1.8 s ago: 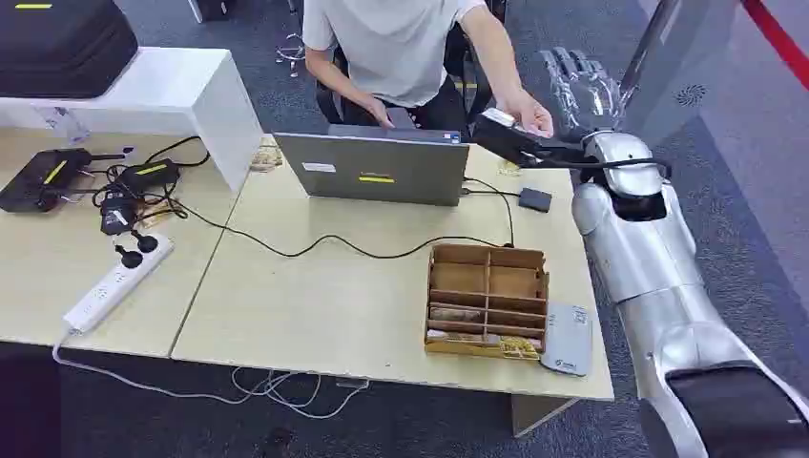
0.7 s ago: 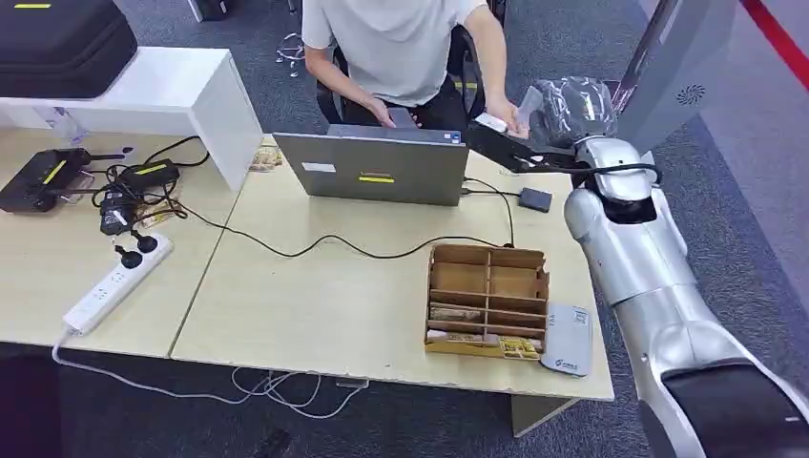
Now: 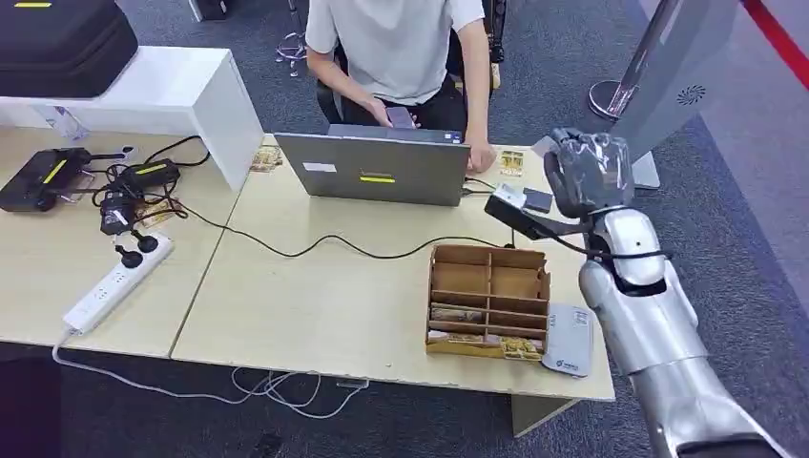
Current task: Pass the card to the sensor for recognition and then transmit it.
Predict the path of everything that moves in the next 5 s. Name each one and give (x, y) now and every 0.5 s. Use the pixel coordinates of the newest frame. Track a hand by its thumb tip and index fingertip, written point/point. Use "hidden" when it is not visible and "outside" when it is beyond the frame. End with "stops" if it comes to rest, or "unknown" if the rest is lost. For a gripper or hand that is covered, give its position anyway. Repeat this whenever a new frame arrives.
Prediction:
white card: (546, 147) (588, 227) (608, 278) (606, 300) (599, 316) (591, 318) (573, 162) hidden hidden hidden (477, 163)
robot hand: (550, 154)/(556, 134) (592, 234)/(599, 218) (612, 284)/(619, 271) (608, 307)/(615, 294) (599, 323)/(607, 309) (592, 326)/(600, 312) (577, 170)/(585, 151) (507, 107)/(511, 87) (466, 132)/(478, 84) (466, 178)/(486, 101) (502, 243)/(530, 159)
human hand on the right: (471, 163)/(480, 171) (473, 160)/(482, 170) (474, 157)/(484, 168) (474, 156)/(483, 168) (473, 155)/(483, 168) (474, 154)/(484, 168) (508, 147)/(532, 142) (489, 110)/(511, 94) (469, 124)/(483, 127) (469, 142)/(484, 155) (471, 150)/(491, 168)

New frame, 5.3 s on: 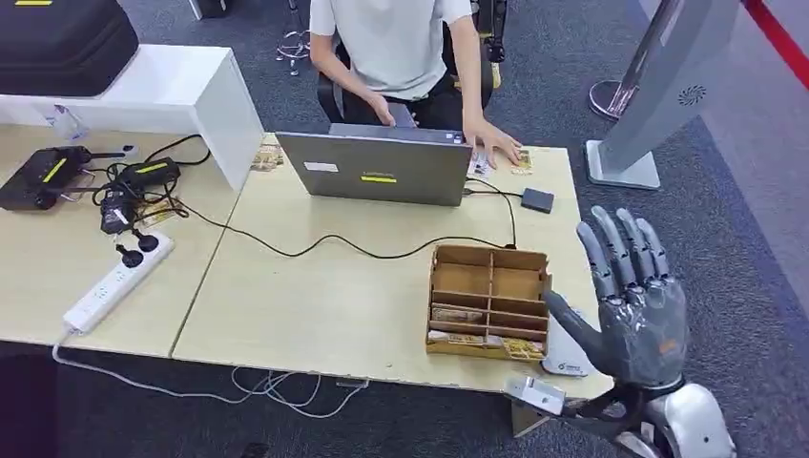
yellow packet: (520, 347) (520, 347) (520, 347) (520, 347) (520, 347) (520, 347) (521, 347) (523, 348) (523, 346) (523, 344) (517, 310)
dark smartphone: (401, 116) (399, 114) (399, 114) (404, 114) (409, 114) (412, 116) (413, 119) stops
robot hand: (550, 296)/(583, 226) (537, 338)/(549, 268) (526, 358)/(527, 283) (520, 368)/(518, 294) (517, 370)/(514, 296) (520, 375)/(515, 300) (521, 373)/(518, 299) (521, 368)/(521, 300) (522, 361)/(523, 310) (523, 355)/(525, 321) (518, 316)/(521, 296)
human hand on the right: (471, 148)/(494, 167) (471, 148)/(503, 161) (480, 153)/(501, 162) (482, 153)/(502, 159) (484, 152)/(504, 160) (484, 151)/(506, 159) (477, 147)/(496, 152) (471, 140)/(485, 144) (481, 125)/(489, 135) (490, 110)/(492, 126) (502, 105)/(501, 126)

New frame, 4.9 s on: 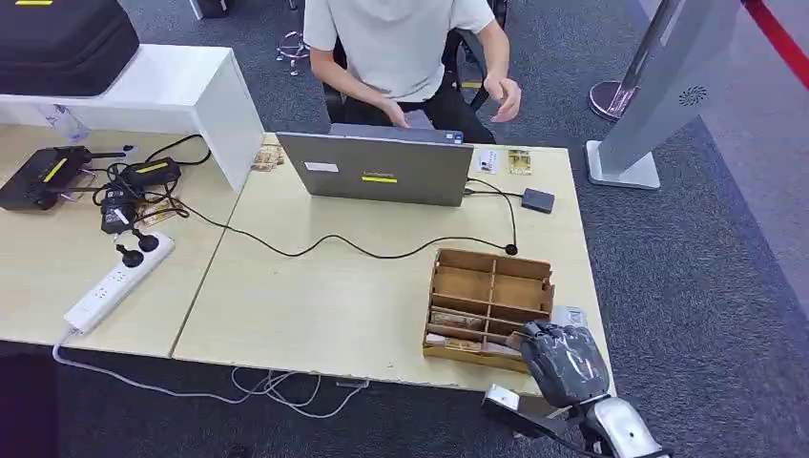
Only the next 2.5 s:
yellow packet: (523, 343) (493, 180) (480, 90) (489, 84) (511, 134) (525, 163)
robot hand: (523, 349)/(526, 330) (497, 183)/(501, 161) (485, 98)/(491, 70) (537, 85)/(548, 55) (630, 121)/(651, 90) (686, 143)/(713, 111)
human hand on the right: (498, 97)/(496, 119) (517, 134)/(522, 153) (480, 76)/(492, 76) (478, 81)/(494, 78) (500, 128)/(516, 133) (513, 156)/(530, 166)

